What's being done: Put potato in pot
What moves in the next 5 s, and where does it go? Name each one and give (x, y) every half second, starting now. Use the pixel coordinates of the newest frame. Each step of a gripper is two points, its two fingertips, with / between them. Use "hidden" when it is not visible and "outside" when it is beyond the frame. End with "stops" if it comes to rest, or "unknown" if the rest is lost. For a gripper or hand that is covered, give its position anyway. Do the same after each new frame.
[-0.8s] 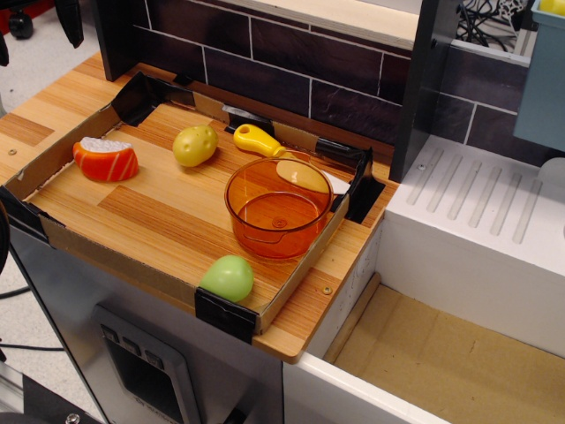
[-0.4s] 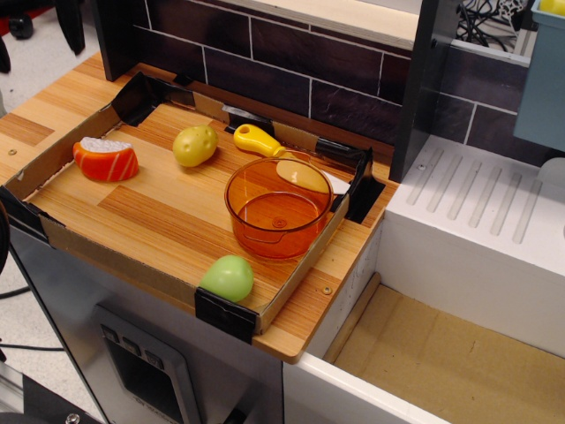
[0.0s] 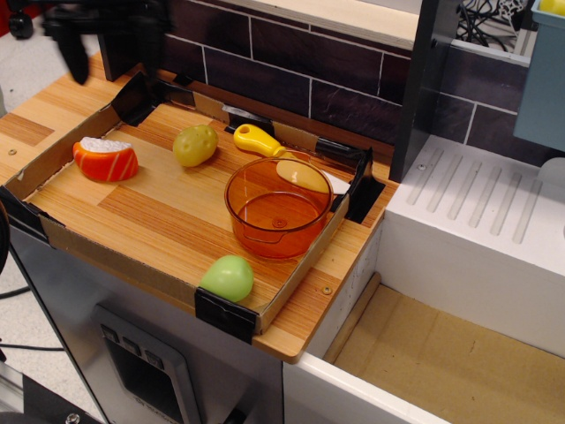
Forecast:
yellow potato: (195, 146) (195, 146) (195, 146) (195, 146) (196, 146) (197, 143) (205, 113) (254, 127) (263, 180) (258, 203) (257, 204)
black robot gripper: (81, 84)/(152, 80) (114, 96)/(178, 99) (147, 121)/(205, 125) (162, 145)/(218, 151) (171, 154)/(218, 158) (173, 149)/(221, 154) (179, 121)/(233, 123) (225, 136)/(284, 140) (240, 168)/(308, 177) (220, 126)/(295, 129) (200, 73)/(277, 69)

